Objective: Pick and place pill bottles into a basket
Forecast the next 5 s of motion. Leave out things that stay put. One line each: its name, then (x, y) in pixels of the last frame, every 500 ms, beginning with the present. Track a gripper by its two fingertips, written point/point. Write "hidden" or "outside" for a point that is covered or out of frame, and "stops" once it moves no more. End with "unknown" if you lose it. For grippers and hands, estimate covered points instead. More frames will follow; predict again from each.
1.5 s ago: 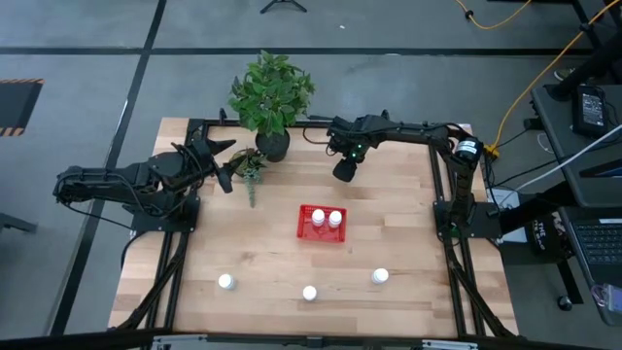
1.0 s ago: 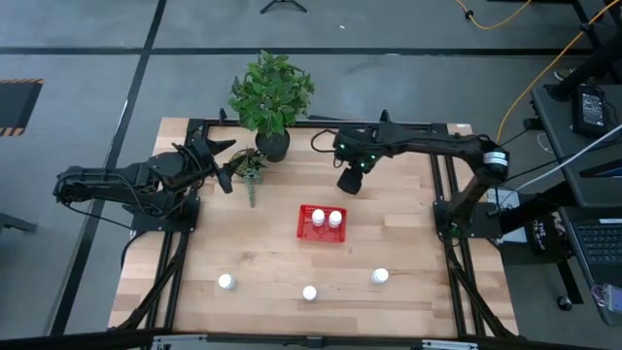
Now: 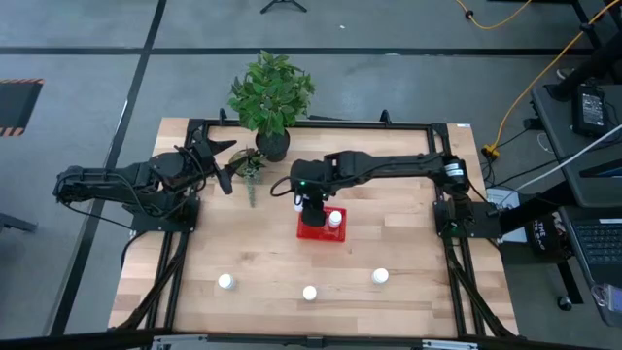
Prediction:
white pill bottle: (300, 202) (303, 205) (305, 208) (305, 211) (307, 214) hidden (310, 217) hidden hidden (310, 217) (310, 217)
robot's right gripper: (303, 207)/(305, 198) (308, 211)/(310, 202) (308, 212)/(309, 203) (307, 215)/(309, 206) (310, 217)/(311, 208) (310, 221)/(312, 212) (309, 223)/(313, 209) (311, 204)/(315, 187) (369, 214)/(370, 196) (402, 258)/(404, 242) (389, 257)/(395, 244)

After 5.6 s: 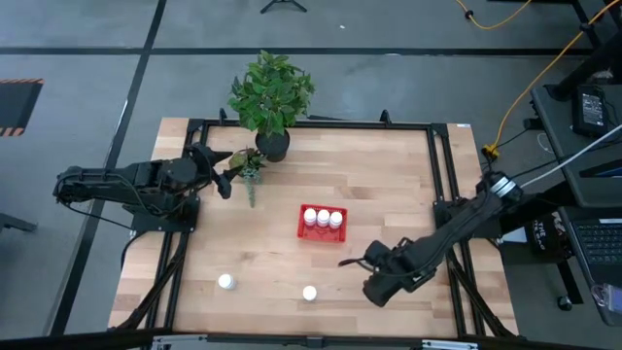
robot's right gripper: (379, 281)/(389, 267) (375, 279)/(389, 263) (374, 284)/(387, 267) (376, 287)/(387, 273) (375, 283)/(381, 275) (351, 262)/(356, 252) (338, 234)/(343, 224) (337, 238)/(341, 228) (336, 237)/(340, 227) (336, 239)/(340, 230) (336, 242)/(340, 230)

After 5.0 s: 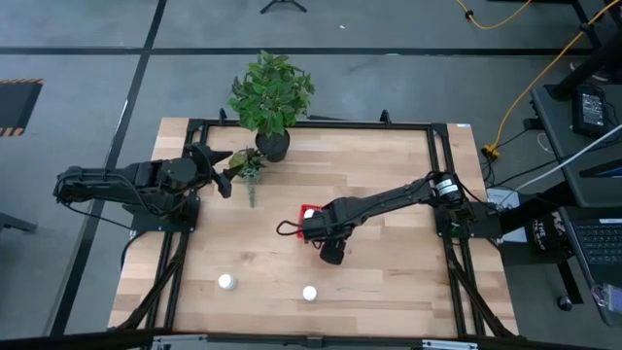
robot's right gripper: (336, 242)/(340, 230) (335, 245)/(340, 230) (329, 233)/(334, 216) (321, 287)/(316, 267) (317, 292)/(317, 266) (304, 306)/(309, 282) (305, 303)/(310, 281) (307, 304)/(312, 284) (310, 300)/(312, 289) (312, 253)/(315, 242) (316, 233)/(319, 223)

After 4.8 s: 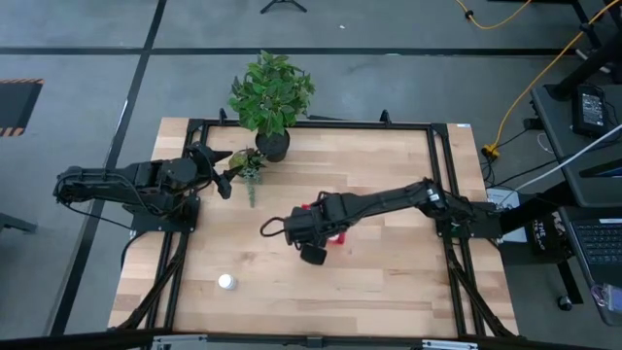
robot's right gripper: (313, 235)/(316, 225) (316, 237)/(318, 227) (320, 241)/(322, 232) (322, 244)/(325, 233) (322, 245)/(325, 234) (321, 248)/(326, 232) (305, 248)/(309, 229) (310, 211)/(318, 191) (374, 140)/(386, 120) (470, 127)/(476, 105) (428, 166)/(429, 146)

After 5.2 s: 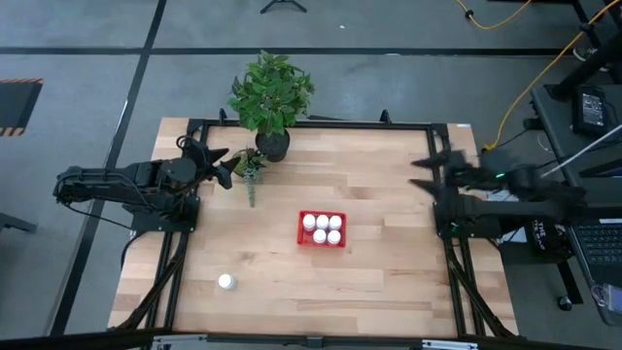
robot's left gripper: (229, 149)/(240, 157) (229, 150)/(240, 157) (227, 148)/(239, 154) (227, 148)/(239, 154) (229, 146)/(240, 151) (225, 141)/(227, 155) (203, 120)/(206, 137) (237, 179)/(227, 199) (238, 209)/(234, 225) (219, 244)/(211, 264) (233, 268)/(227, 289)
robot's right gripper: (409, 180)/(411, 164) (385, 198)/(385, 185) (390, 206)/(389, 193) (390, 205)/(390, 204) stops

